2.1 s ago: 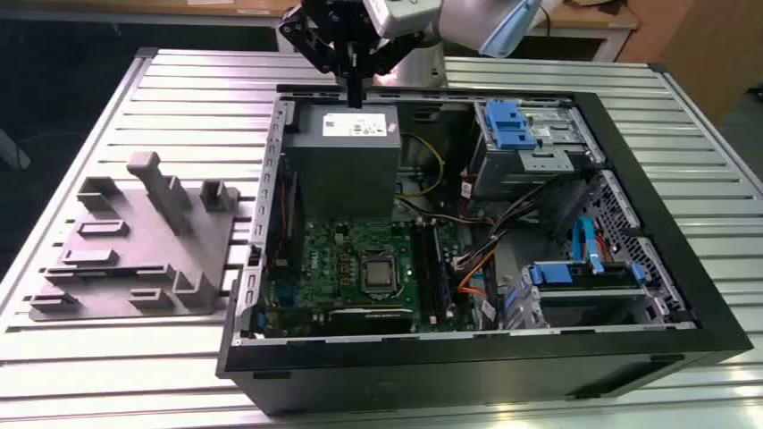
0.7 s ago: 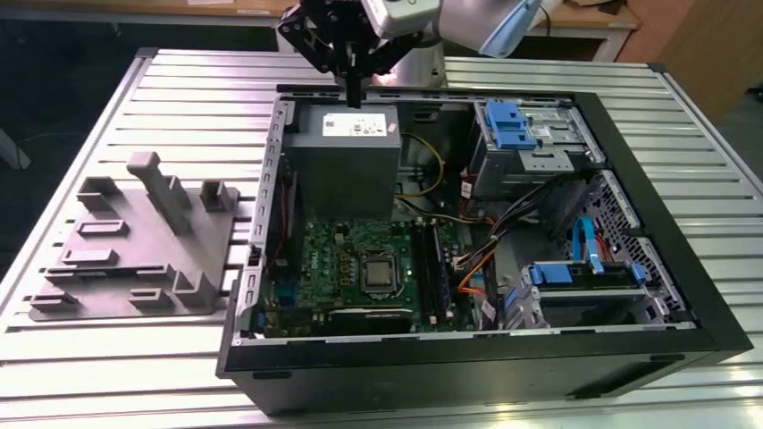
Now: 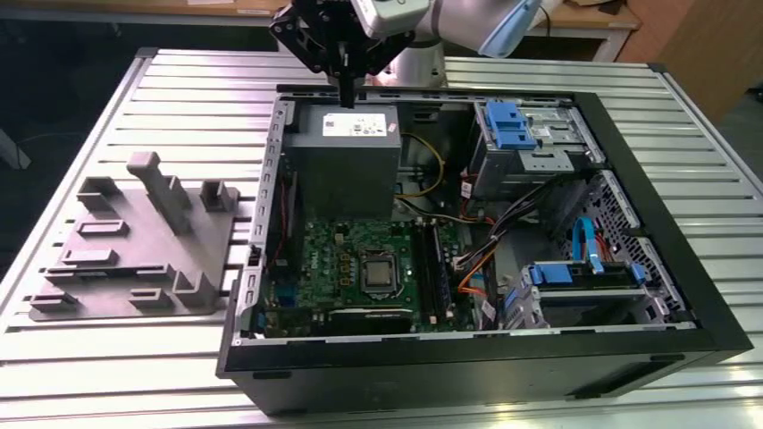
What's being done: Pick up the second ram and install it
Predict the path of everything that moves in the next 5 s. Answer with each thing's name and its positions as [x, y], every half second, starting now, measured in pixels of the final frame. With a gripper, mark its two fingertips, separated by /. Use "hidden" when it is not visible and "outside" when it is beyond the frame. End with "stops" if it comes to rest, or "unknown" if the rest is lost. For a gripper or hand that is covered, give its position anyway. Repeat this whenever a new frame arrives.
gripper: [349, 113]/[349, 113] [344, 114]/[344, 114] [337, 114]/[337, 114] [331, 114]/[331, 114] [325, 114]/[324, 114] [319, 114]/[319, 114] [314, 114]/[313, 114] [307, 114]/[306, 114] [298, 115]/[297, 115] [289, 115]/[289, 115] [282, 115]/[282, 115]

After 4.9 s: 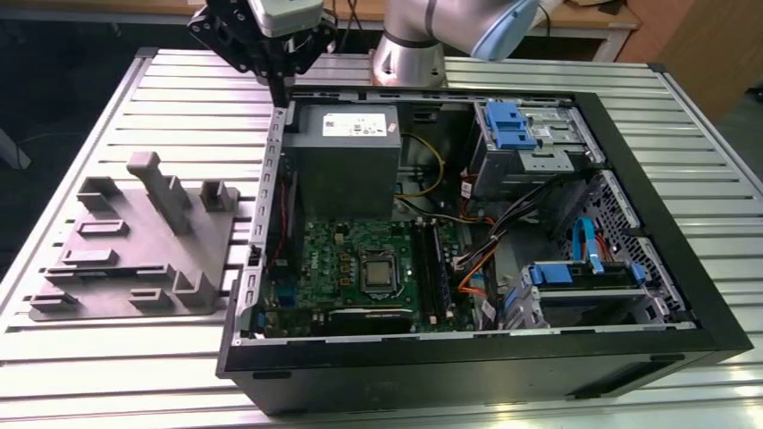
gripper: [283, 115]/[283, 115] [275, 115]/[275, 115] [266, 115]/[266, 115] [259, 115]/[259, 115] [251, 116]/[251, 116] [239, 116]/[239, 116] [227, 116]/[227, 116] [215, 116]/[215, 116] [203, 117]/[203, 117] [194, 118]/[193, 118] [182, 119]/[182, 119]

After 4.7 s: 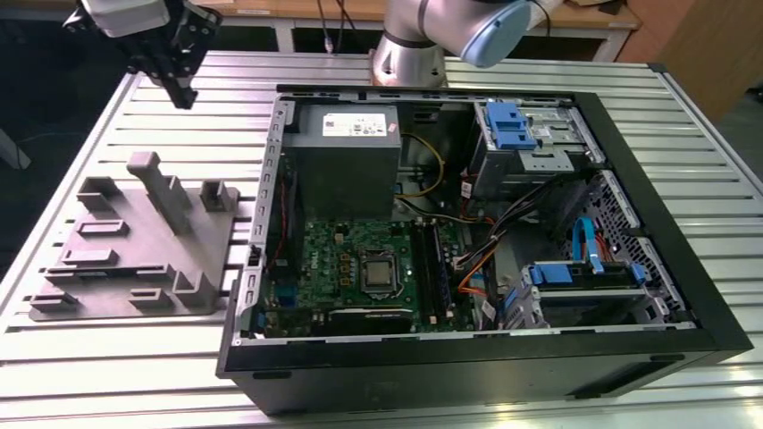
gripper: [189, 118]/[189, 118] [177, 119]/[177, 119] [165, 120]/[165, 120] [157, 122]/[156, 122] [151, 125]/[151, 125] [144, 129]/[144, 129] [137, 133]/[137, 133] [136, 138]/[136, 138] [134, 145]/[134, 145] [130, 154]/[130, 154] [125, 165]/[125, 165]

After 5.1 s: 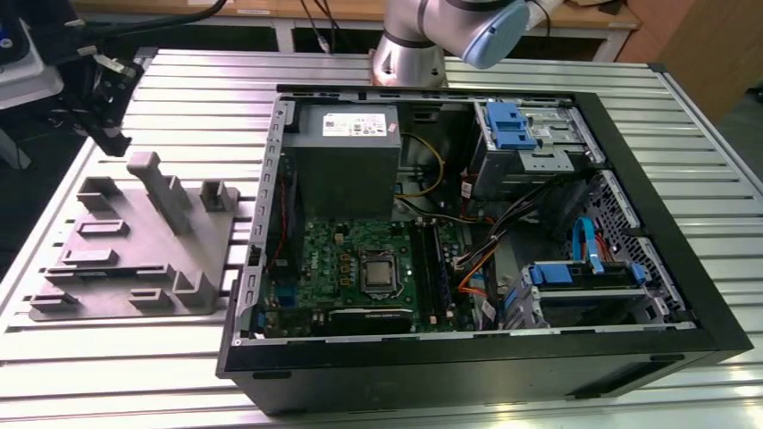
gripper: [124, 167]/[124, 167] [119, 176]/[118, 176] [113, 185]/[112, 185] [103, 191]/[103, 191] [97, 197]/[97, 197] [93, 203]/[93, 203] [90, 209]/[90, 209] [88, 215]/[88, 215] [89, 220]/[89, 220] [90, 225]/[90, 225] [90, 231]/[90, 231]

